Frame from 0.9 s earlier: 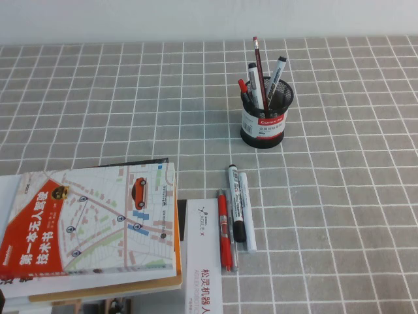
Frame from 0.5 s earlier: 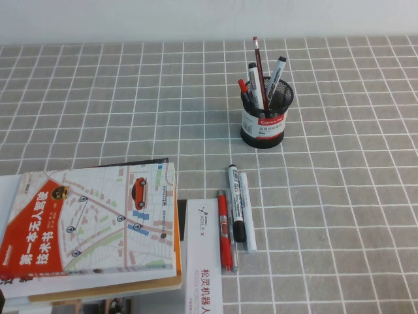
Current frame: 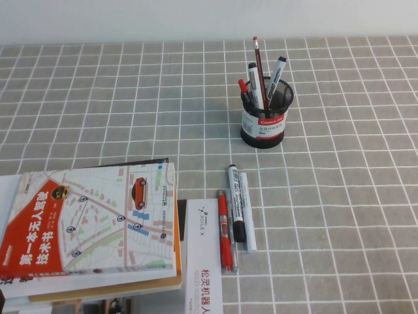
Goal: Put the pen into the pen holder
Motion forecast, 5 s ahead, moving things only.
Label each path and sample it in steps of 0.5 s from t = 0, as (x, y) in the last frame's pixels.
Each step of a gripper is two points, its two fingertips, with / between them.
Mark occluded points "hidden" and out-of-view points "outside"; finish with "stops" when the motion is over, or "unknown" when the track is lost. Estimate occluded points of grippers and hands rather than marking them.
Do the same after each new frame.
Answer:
white pen: (248, 213) (248, 213) (248, 213) (248, 213) (248, 213) (248, 213) (248, 213) (248, 213) (248, 213) (252, 213) (255, 197)
robot's right gripper: outside outside outside outside outside outside (396, 227)/(396, 227) (264, 182)/(264, 182) (246, 202)/(263, 196) (243, 207)/(258, 203) (253, 204)/(260, 202)

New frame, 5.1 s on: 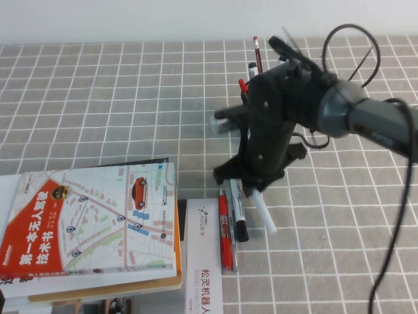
white pen: (256, 194) (289, 107) (276, 41) (267, 87) (280, 92) stops
robot's right gripper: (249, 192)/(256, 190) (281, 106)/(288, 105) (272, 31)/(279, 30) (264, 56)/(279, 54) (298, 18)/(301, 18) (409, 64)/(409, 64) outside outside outside outside outside

